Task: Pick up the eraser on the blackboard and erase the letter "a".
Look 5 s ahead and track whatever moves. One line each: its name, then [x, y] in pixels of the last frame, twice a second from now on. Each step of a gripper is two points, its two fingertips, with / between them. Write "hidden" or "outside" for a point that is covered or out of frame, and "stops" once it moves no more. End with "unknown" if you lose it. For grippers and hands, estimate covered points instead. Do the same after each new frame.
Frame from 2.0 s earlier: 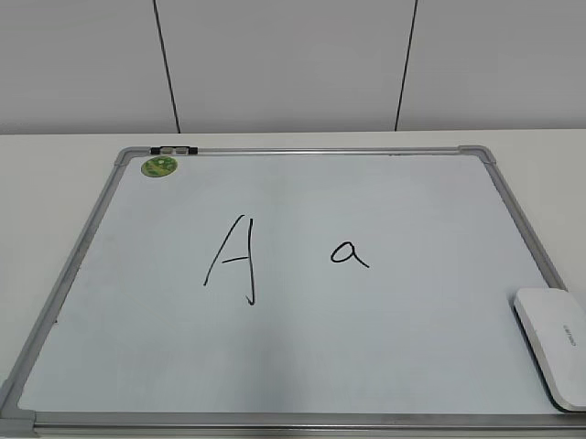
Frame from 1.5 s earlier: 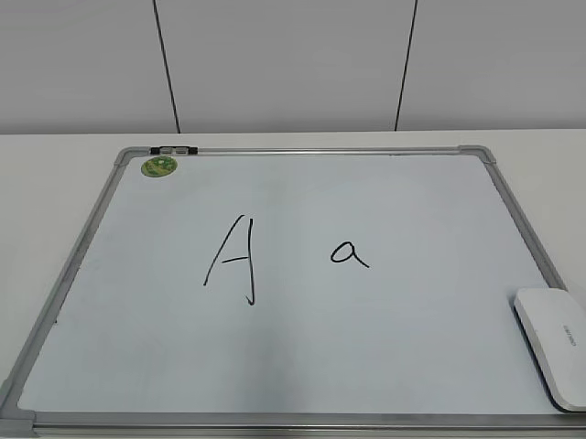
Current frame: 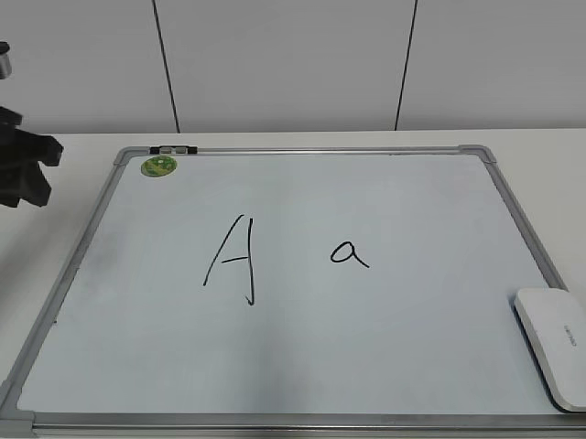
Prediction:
robot's left gripper: [71, 172]/[94, 172] [93, 177]/[115, 178] [100, 198]/[120, 198] [90, 218]/[111, 218] [100, 233]/[120, 232] [103, 241]/[123, 240] [113, 240]/[117, 240] stops
robot's right gripper: outside outside outside outside outside outside outside outside outside [584, 325]/outside [551, 337]/outside

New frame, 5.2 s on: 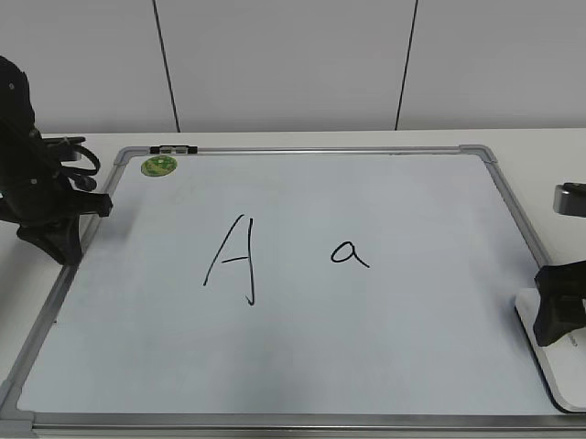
white board eraser: [563, 348] [563, 348] [563, 348] [563, 348] [561, 338] [556, 311] [523, 278] [449, 236] [404, 245] [385, 250] [359, 260]
robot's right gripper: [545, 341]/outside [533, 351]/outside [523, 355]/[584, 354] [527, 352]/[583, 352] [530, 352]/[581, 352] [525, 343]/[577, 345] [508, 288]/[561, 290] [419, 241]/[463, 236] [373, 248]/[413, 242] [354, 258]/[393, 253] [336, 258]/[375, 256]

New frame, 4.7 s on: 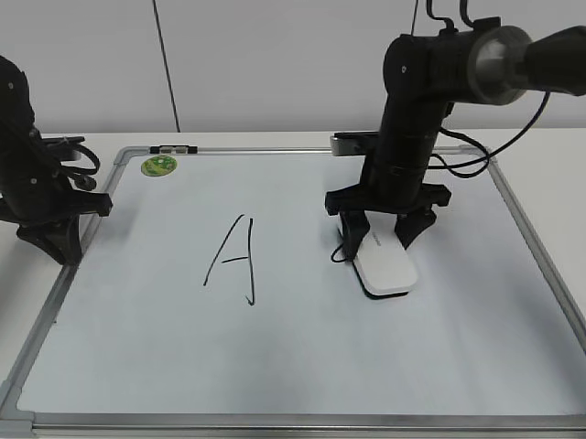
white board eraser: [377, 252] [345, 266] [343, 266] [367, 255] [384, 245] [370, 250] [343, 263] [353, 229] [430, 173] [508, 206] [531, 225]
robot's right gripper: [347, 258]/[385, 254] [314, 270]/[352, 265] [316, 274]/[354, 265] [344, 256]/[383, 252] [367, 245]/[406, 244] [341, 261]/[379, 253] [280, 287]/[319, 278] [321, 219]/[360, 207] [412, 162]/[457, 152] [497, 219]/[546, 211] [510, 240]/[559, 236]

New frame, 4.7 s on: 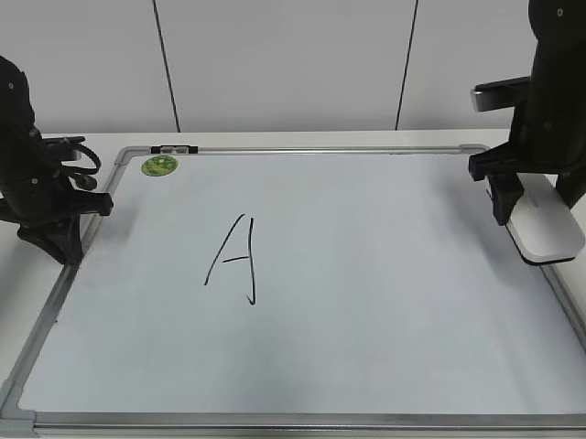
white board eraser: [536, 218] [528, 229] [520, 234] [518, 233] [522, 236] [517, 240] [516, 243] stops
robot's left gripper: [117, 240]/[121, 240] [117, 240]/[122, 240] [117, 240]/[122, 240] [117, 240]/[122, 240] [117, 240]/[122, 240] [117, 240]/[122, 240] [117, 240]/[122, 240] [117, 240]/[123, 240] [80, 196]/[133, 195] [47, 163]/[101, 164] [30, 109]/[88, 111]
robot's right gripper: [502, 220]/[551, 212] [502, 243]/[549, 240] [485, 237]/[532, 237] [486, 237]/[532, 237] [494, 234]/[539, 233] [487, 247]/[530, 246] [485, 248]/[531, 248] [477, 217]/[532, 217] [488, 186]/[545, 185] [522, 104]/[584, 106] [567, 40]/outside

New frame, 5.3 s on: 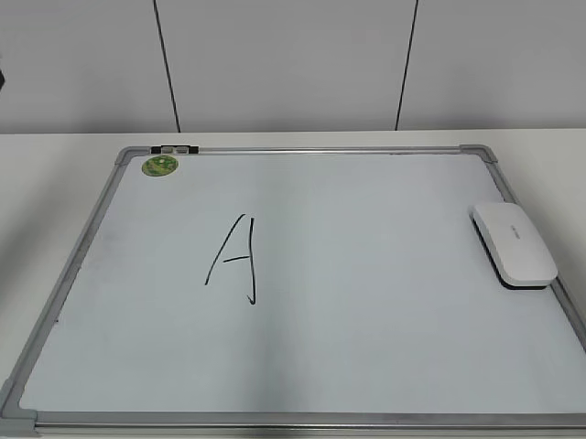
robot's left gripper: outside/[59, 61] outside outside outside stops

